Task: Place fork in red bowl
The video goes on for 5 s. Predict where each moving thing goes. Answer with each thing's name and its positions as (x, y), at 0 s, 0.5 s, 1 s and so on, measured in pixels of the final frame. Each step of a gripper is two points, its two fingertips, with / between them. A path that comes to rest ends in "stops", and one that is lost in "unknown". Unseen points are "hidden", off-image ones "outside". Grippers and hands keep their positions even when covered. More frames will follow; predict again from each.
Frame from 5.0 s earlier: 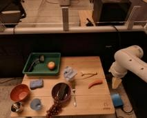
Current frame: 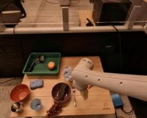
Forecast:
purple bowl: (61, 93) (61, 93) (61, 93) (61, 93) (61, 93) (61, 93) (61, 93) (61, 93) (61, 93) (59, 93) (56, 93)
dark oblong item: (62, 92) (62, 92) (62, 92) (62, 92) (62, 92) (62, 92) (62, 92) (62, 92) (62, 92) (60, 92) (56, 91)
robot's right gripper: (85, 98)/(73, 84) (83, 100)/(70, 86) (80, 101)/(69, 88) (77, 100)/(68, 90) (71, 97)/(69, 95) (74, 97)/(70, 92) (79, 99)/(68, 87) (81, 99)/(70, 86) (83, 99)/(71, 88) (80, 100)/(68, 90) (76, 99)/(66, 92)

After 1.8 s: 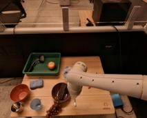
metal fork: (74, 93) (74, 93) (74, 93) (74, 93) (74, 93) (74, 93) (74, 93) (73, 93) (71, 91) (70, 90) (68, 88)
purple bowl: (61, 93) (61, 93) (61, 93) (61, 93) (61, 93) (60, 93) (57, 93) (56, 92) (55, 92) stops
dark oblong item: (62, 92) (62, 92) (62, 92) (62, 92) (62, 92) (61, 92) (58, 91) (56, 91) (55, 91) stops
robot's right gripper: (74, 98)/(69, 93) (71, 96)/(69, 94) (77, 98)/(68, 89) (81, 99)/(69, 86) (83, 99)/(71, 87) (82, 100)/(71, 89) (78, 100)/(65, 91) (74, 98)/(68, 94) (73, 95)/(72, 95) (71, 94)/(70, 93) (68, 91)/(67, 91)

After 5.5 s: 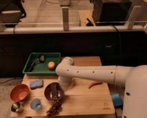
metal fork: (66, 86) (65, 86) (62, 83) (58, 80) (51, 79) (45, 78) (38, 79) (30, 80) (23, 84) (20, 88) (19, 89)
purple bowl: (54, 92) (53, 92) (51, 91) stops
robot's right gripper: (64, 89)/(63, 89) (64, 89)/(63, 88) (62, 86)/(61, 86) (56, 82)/(55, 82) (50, 81)/(49, 81) (43, 81)/(42, 81) (36, 82)/(35, 82) (29, 84)/(27, 83) (21, 85)/(20, 85) (19, 90)/(14, 90) (25, 89)/(7, 91)

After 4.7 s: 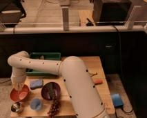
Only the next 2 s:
metal fork: (19, 88) (19, 89) (20, 89) (21, 89) (22, 90)
robot's right gripper: (21, 90)/(11, 91) (26, 89)/(6, 91) stops

